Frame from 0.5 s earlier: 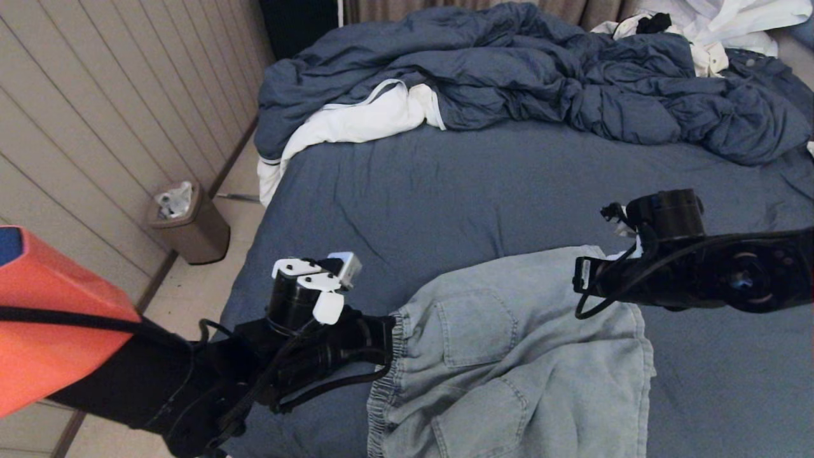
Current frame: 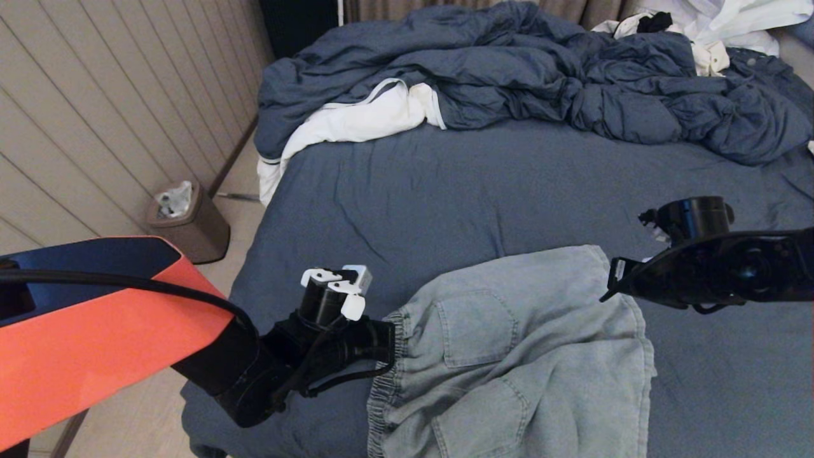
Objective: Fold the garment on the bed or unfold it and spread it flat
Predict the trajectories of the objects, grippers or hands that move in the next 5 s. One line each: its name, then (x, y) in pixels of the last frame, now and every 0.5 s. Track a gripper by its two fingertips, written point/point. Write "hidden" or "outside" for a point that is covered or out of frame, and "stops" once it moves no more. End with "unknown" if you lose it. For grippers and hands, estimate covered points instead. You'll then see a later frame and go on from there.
light grey denim shorts: (519, 366) (519, 366) (519, 366) (517, 365) (514, 364) (495, 355) (478, 345) (464, 336) stops
robot's left gripper: (390, 329)/(394, 329) (373, 323)/(405, 329) (375, 321)/(417, 331) (387, 320)/(410, 326) (384, 301)/(386, 301) (355, 267)/(356, 267) (335, 252)/(337, 252) (316, 246)/(317, 246) (307, 247)/(318, 246) (297, 252)/(328, 252) (269, 267)/(296, 267)
robot's right gripper: (614, 289)/(616, 290) (622, 294)/(624, 295) stops

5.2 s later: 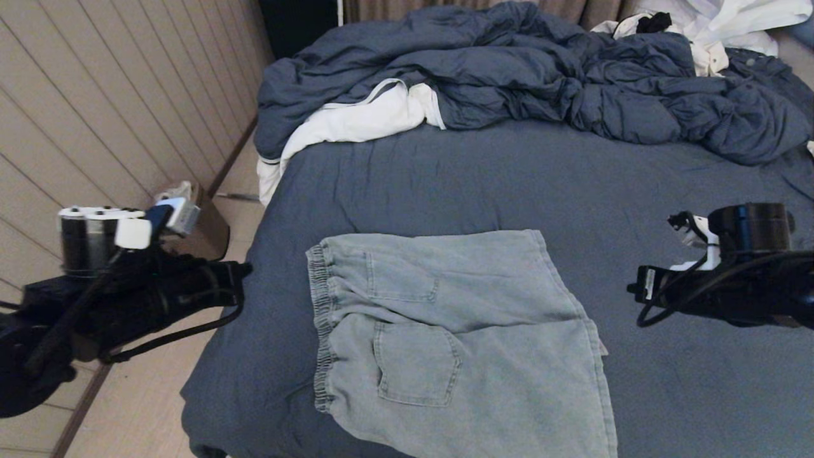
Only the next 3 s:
robot's left gripper: (244, 269)/(252, 268) (129, 305)/(131, 305) outside outside outside stops
robot's right gripper: (630, 294)/(632, 295) (661, 328)/(663, 329) outside outside stops

